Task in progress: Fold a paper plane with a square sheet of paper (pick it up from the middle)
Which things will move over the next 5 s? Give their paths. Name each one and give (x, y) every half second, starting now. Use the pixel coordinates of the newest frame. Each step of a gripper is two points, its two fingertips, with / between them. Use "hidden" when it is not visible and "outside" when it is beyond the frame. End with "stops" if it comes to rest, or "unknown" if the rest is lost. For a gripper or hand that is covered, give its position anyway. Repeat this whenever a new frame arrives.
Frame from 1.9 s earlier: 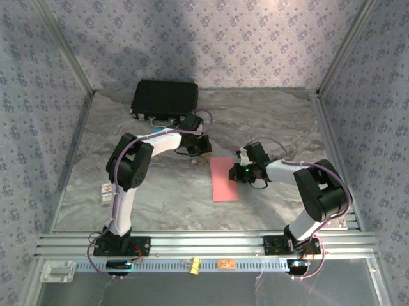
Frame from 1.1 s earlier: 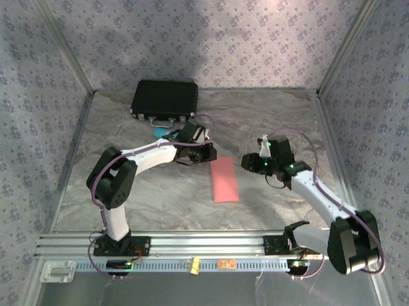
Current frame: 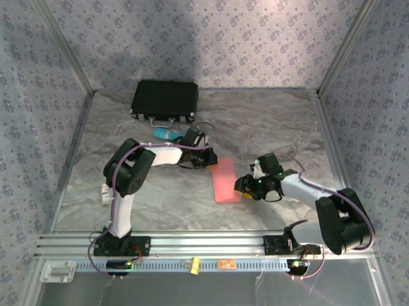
pink sheet of paper: (225, 180) (225, 180) (225, 180) (225, 180) (224, 174) stops
robot's left gripper: (216, 164)/(217, 163) (216, 164)/(217, 163) (217, 164)/(218, 163) (217, 163)/(219, 163) (215, 152)/(225, 151) (206, 165)/(215, 166) (219, 178)/(230, 187) (225, 184)/(235, 197) (224, 184)/(234, 198) (227, 184)/(234, 193) (230, 187)/(232, 189)
robot's right gripper: (235, 190)/(242, 194) (230, 183)/(235, 187) (229, 179)/(233, 183) (231, 179)/(232, 181) (231, 176)/(231, 177) (229, 174)/(231, 175) stops

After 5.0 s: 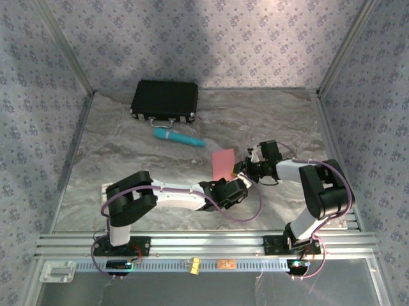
robot's left gripper: (230, 187)/(232, 189) (225, 180)/(225, 180) (228, 182)/(228, 182) (229, 182)/(229, 182) (229, 183)/(229, 183) (229, 183)/(229, 183) stops
robot's right gripper: (231, 172)/(233, 174) (244, 168)/(248, 172) (240, 179)/(241, 180) (234, 183)/(234, 183) (239, 185)/(239, 185) (237, 183)/(237, 183) (235, 182)/(235, 182) stops

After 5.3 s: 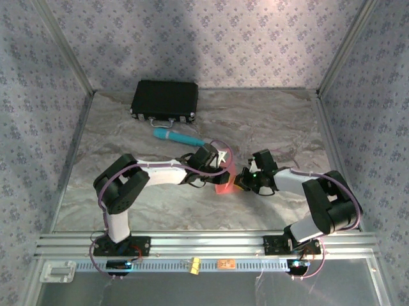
robot's left gripper: (229, 179)/(229, 179) (230, 179)/(230, 179) (229, 178)/(229, 178) (224, 178)/(224, 178) (221, 177)/(222, 177) stops

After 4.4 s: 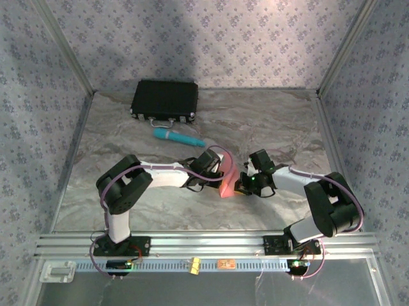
robot's right gripper: (235, 191)/(235, 191) (235, 190)/(235, 191) (235, 190)/(235, 191) (235, 190)/(235, 191) (235, 190)/(235, 190) (231, 178)/(231, 178) (225, 177)/(225, 177) (226, 181)/(226, 181) (228, 181)/(228, 181) (232, 179)/(232, 179) (232, 173)/(232, 173)

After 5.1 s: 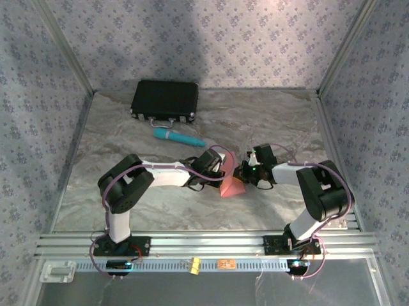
robot's left gripper: (221, 179)/(221, 180) (221, 179)/(221, 179) (222, 180)/(222, 180) (222, 180)/(222, 180) (222, 180)/(222, 180) (213, 172)/(220, 173) (224, 177)/(224, 177) (227, 183)/(227, 183) (227, 186)/(227, 186) (225, 188)/(226, 188) (222, 193)/(222, 193)
robot's right gripper: (233, 176)/(233, 176) (236, 171)/(236, 171) (241, 170)/(241, 170) (231, 170)/(231, 170) (230, 180)/(230, 180) stops

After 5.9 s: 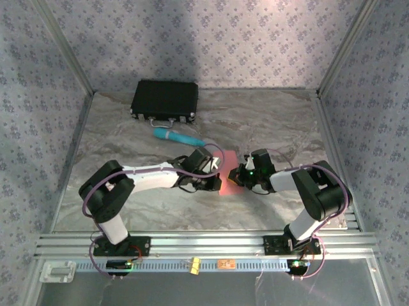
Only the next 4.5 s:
robot's left gripper: (220, 187)/(220, 187) (225, 187)/(225, 187) (225, 187)/(225, 187) (225, 187)/(225, 187) (225, 187)/(225, 187) (225, 187)/(225, 187) (225, 187)/(225, 187) (225, 187)/(225, 187) (232, 181)/(232, 181) (231, 183)/(231, 183)
robot's right gripper: (228, 177)/(228, 178) (228, 177)/(228, 177) (229, 176)/(229, 176) (237, 170)/(237, 170) (236, 165)/(236, 165) (235, 174)/(235, 174) (236, 170)/(236, 170) (235, 173)/(235, 173) stops

